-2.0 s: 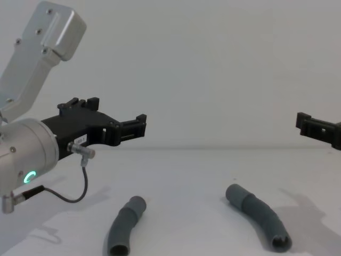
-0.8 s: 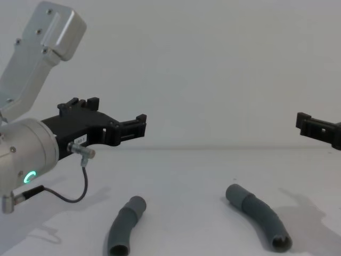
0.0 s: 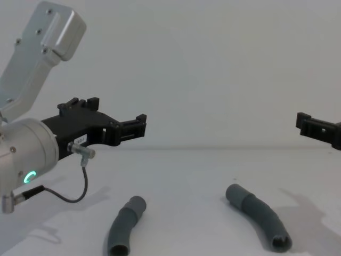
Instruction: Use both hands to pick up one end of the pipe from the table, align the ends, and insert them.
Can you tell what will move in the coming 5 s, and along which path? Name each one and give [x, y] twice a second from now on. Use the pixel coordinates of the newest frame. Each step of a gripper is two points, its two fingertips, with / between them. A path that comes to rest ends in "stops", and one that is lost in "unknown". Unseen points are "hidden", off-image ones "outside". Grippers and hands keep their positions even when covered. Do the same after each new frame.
robot's left gripper: [106, 102]/[150, 120] [106, 102]/[150, 120] [106, 102]/[150, 120] [108, 96]/[152, 112] [111, 100]/[155, 111] [108, 119]/[154, 130] [111, 131]/[159, 144] [123, 153]/[171, 165] [122, 174]/[170, 189] [116, 184]/[165, 200] [119, 186]/[169, 195]

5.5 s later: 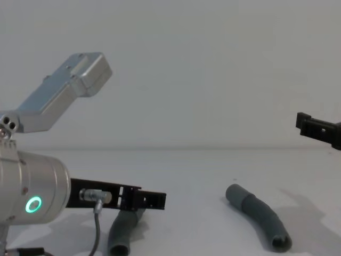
robot's left gripper: [120, 191]/[169, 201] [119, 197]/[168, 208] [116, 210]/[165, 219] [118, 213]/[166, 224] [121, 209]/[168, 224] [120, 215]/[168, 229] [119, 221]/[166, 235] [121, 225]/[163, 237] [123, 226]/[162, 238] [124, 228]/[160, 238] [126, 229]/[158, 238]

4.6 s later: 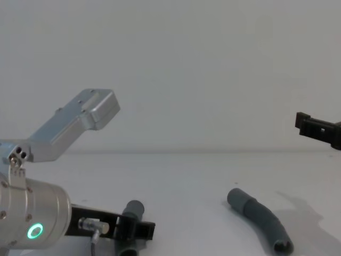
gray hose with white connector: [129, 227] [129, 227] [128, 227] [128, 227] [128, 226] [128, 226] [128, 225] [127, 221] [129, 210] [143, 172] [156, 133]
robot's left gripper: [125, 228]/[159, 238] [127, 229]/[157, 238] [129, 230]/[155, 238] [131, 231]/[153, 237] [133, 232]/[150, 237] [133, 232]/[150, 237] [133, 232]/[150, 237] [133, 230]/[149, 235] [132, 211]/[147, 216] [148, 163]/[160, 169] [168, 125]/[178, 132]

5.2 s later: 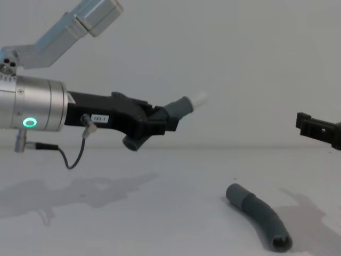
gray hose with white connector: [162, 118] [173, 110] [177, 113] [178, 115] [180, 118] [181, 120] stops
robot's left gripper: [174, 115]/[183, 124] [188, 104]/[192, 117] [191, 106]/[193, 122] [189, 113]/[188, 131] [193, 112]/[192, 131] [197, 112]/[196, 131] stops
robot's right gripper: [309, 117]/outside [309, 117]/outside [309, 117]/outside [309, 117]/outside [309, 117]/outside [309, 117]/outside [301, 125]/outside [280, 147]/[318, 126] [262, 174]/[298, 152] [249, 199]/[283, 177] [243, 217]/[276, 194]

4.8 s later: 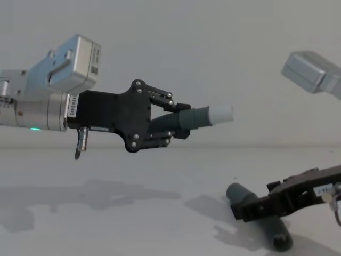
gray hose with wide socket: [262, 214] [262, 214] [262, 214] [262, 214] [264, 215] [265, 215] [265, 215] [265, 215] [272, 212] [290, 194] [310, 168]
robot's right gripper: [244, 210]/[278, 188] [245, 222]/[278, 199] [247, 223]/[280, 201] [254, 219]/[275, 205] [263, 214]/[270, 209] [263, 214]/[270, 209] [263, 214]/[270, 210] [263, 214]/[270, 209] [266, 213]/[273, 209] [285, 201]/[291, 194] [316, 180]/[319, 171]

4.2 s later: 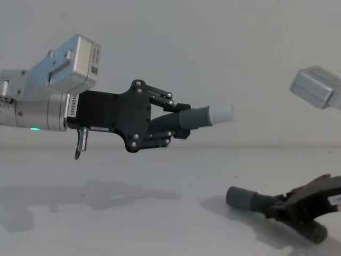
gray hose with wide socket: [278, 210] [298, 184] [318, 158] [339, 132] [330, 118] [320, 105] [308, 101] [294, 102] [286, 102] [285, 101] [281, 107]
robot's right gripper: [273, 210]/[279, 205] [296, 192]/[301, 185] [331, 172]/[333, 161] outside outside [333, 103]/[331, 90] [308, 103]/[307, 90] [291, 105]/[290, 92] [285, 107]/[285, 94] stops

